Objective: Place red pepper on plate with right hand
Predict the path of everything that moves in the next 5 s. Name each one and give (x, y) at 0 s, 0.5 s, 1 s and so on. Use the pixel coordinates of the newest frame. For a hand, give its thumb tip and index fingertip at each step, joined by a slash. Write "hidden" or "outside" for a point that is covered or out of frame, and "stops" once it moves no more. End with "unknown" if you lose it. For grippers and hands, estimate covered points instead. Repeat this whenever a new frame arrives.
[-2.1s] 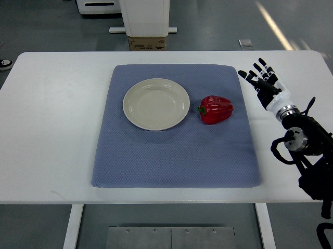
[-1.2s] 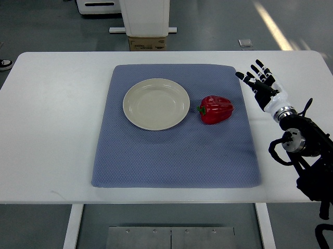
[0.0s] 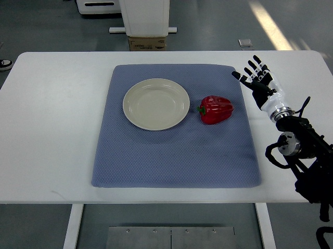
black and white robot hand: (233, 73)/(254, 56) (230, 74)/(252, 54) (227, 74)/(249, 53) (224, 72)/(245, 44) (219, 85)/(232, 46) (216, 99)/(220, 60) (213, 114)/(207, 73) (213, 123)/(201, 84) (211, 121)/(199, 88) (209, 120)/(200, 99) (209, 111)/(201, 95)

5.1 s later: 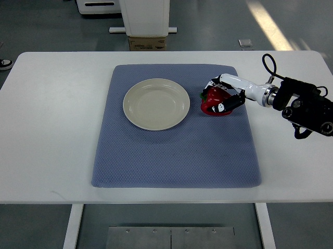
red bell pepper: (216, 102) (203, 89) (178, 89) (163, 93) (169, 98) (168, 100) stops
black and white robot hand: (209, 109)/(202, 94) (194, 97)/(188, 81) (167, 97)/(162, 82) (151, 99)/(147, 85) (157, 104)/(154, 90) (157, 106)/(153, 91) (158, 109)/(152, 88) (155, 95)/(152, 72) (182, 69)/(187, 48) (220, 55)/(230, 38) (243, 52)/(256, 40)

